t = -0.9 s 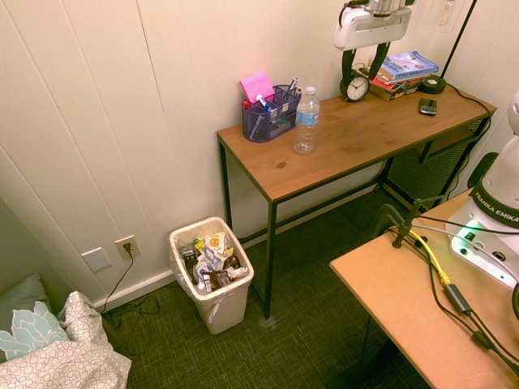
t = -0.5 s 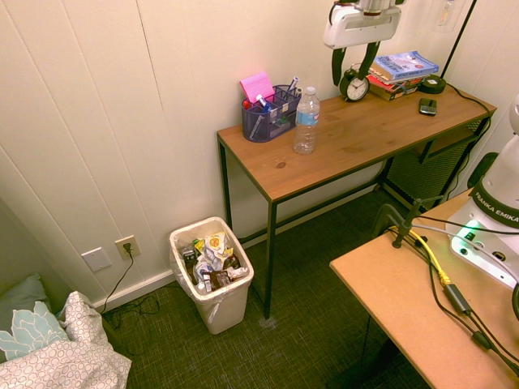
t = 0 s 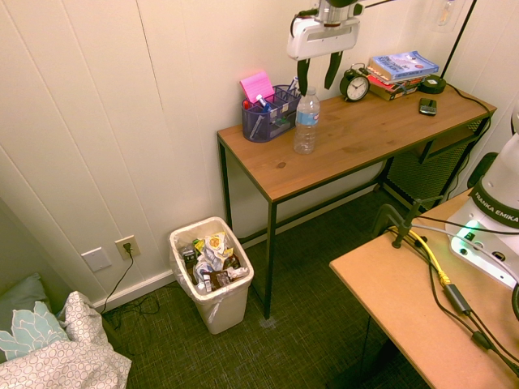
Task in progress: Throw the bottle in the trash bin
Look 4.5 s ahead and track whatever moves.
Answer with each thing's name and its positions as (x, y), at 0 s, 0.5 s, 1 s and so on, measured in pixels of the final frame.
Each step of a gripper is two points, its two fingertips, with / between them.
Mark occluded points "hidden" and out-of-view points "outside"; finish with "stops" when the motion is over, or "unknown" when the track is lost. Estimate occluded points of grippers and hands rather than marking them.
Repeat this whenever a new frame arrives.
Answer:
clear plastic water bottle: (307, 122) (301, 123) (301, 123) (299, 124) (301, 123) (296, 103) (259, 94) (213, 122) (204, 164) (204, 169)
robot gripper: (303, 96)/(327, 89) (292, 115)/(315, 107) (289, 121)/(313, 111) (290, 124)/(311, 112) (295, 122)/(311, 109) (290, 102)/(307, 87) (252, 92)/(268, 76) (207, 121)/(221, 103) (196, 161)/(209, 143) (196, 165)/(209, 148)

